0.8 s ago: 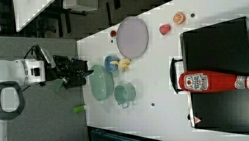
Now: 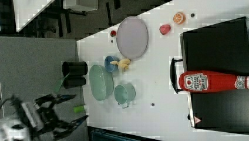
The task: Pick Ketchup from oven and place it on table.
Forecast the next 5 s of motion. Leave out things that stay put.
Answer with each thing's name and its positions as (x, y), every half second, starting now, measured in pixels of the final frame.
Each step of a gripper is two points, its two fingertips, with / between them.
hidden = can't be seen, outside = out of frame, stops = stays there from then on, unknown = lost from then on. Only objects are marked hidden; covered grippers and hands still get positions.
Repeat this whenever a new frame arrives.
red plush ketchup bottle: (214, 81) (214, 81) (214, 81) (214, 81) (215, 79) (196, 79) (167, 79) (139, 80) (144, 79) (153, 77) (153, 75)
black robot gripper: (76, 95)/(89, 116) (125, 80)/(136, 103) (158, 65)/(167, 91) (175, 63)/(182, 87) (191, 69)/(194, 89) (178, 72)/(181, 90) (152, 74)/(155, 90) (126, 76)/(130, 90) (133, 75)/(137, 88) (138, 72)/(142, 86) (133, 69)/(138, 84)

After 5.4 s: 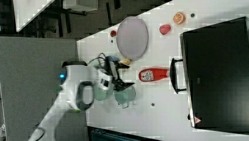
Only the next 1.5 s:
black robot gripper: (130, 67)/(135, 83) (84, 63)/(90, 83) (88, 66)/(93, 87) (90, 68)/(95, 89)

